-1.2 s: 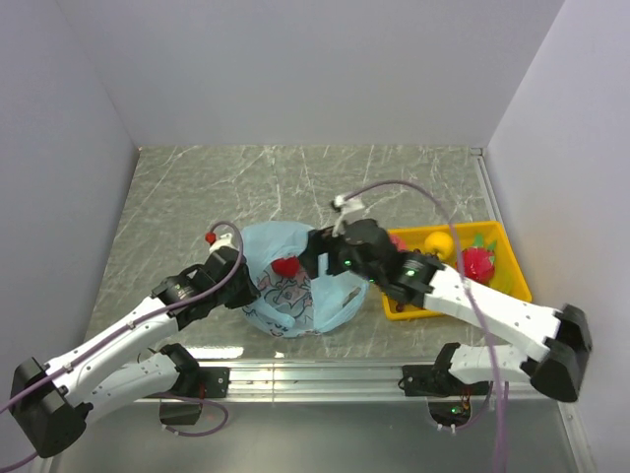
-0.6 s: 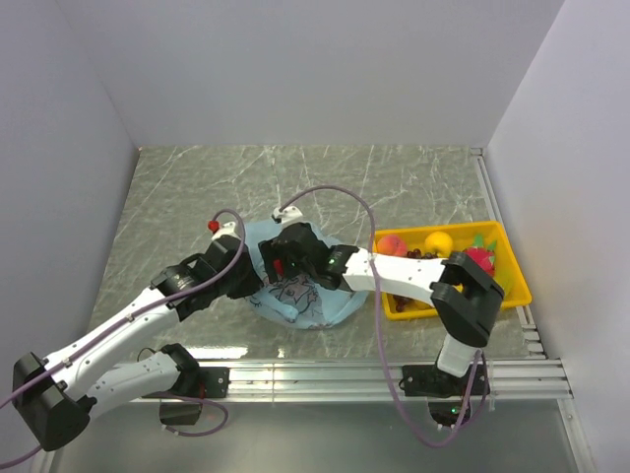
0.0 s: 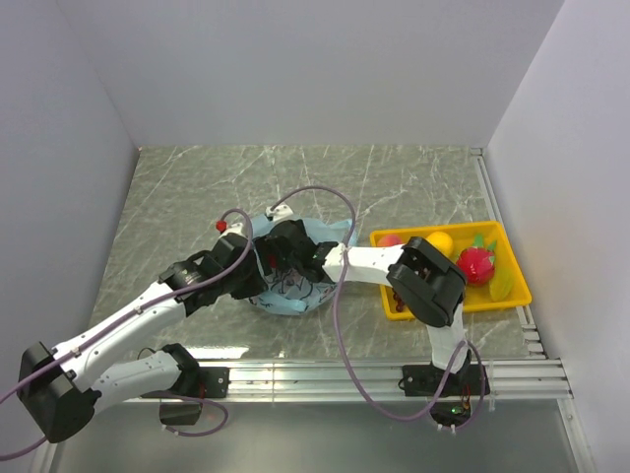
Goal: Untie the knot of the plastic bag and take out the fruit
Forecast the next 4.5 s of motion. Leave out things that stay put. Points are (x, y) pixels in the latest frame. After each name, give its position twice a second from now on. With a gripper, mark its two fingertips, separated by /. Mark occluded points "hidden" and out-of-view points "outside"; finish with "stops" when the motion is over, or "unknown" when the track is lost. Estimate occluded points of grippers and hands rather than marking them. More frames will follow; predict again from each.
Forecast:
light blue plastic bag: (295, 266) (294, 263) (296, 264) (296, 266) (289, 268) (280, 267) (225, 257) (206, 266) stops
red apple: (278, 259) (281, 252) (309, 233) (402, 233) (427, 263) (440, 279) stops
robot's left gripper: (266, 286)/(266, 286) (266, 290)/(266, 290) (262, 288)/(262, 288) (256, 292)/(256, 292) (251, 292)/(251, 292) (241, 289)/(241, 289) (193, 267)/(208, 257) (152, 274)/(181, 253) (107, 282)/(131, 262) (105, 276)/(130, 256)
robot's right gripper: (264, 260)/(291, 248) (261, 256)/(285, 247) (280, 246)/(303, 231) (403, 234)/(433, 242) (425, 261)/(451, 279) (443, 232)/(473, 251) (495, 240)/(533, 255) (508, 286)/(551, 293) (503, 292)/(547, 297) (494, 288)/(537, 293)

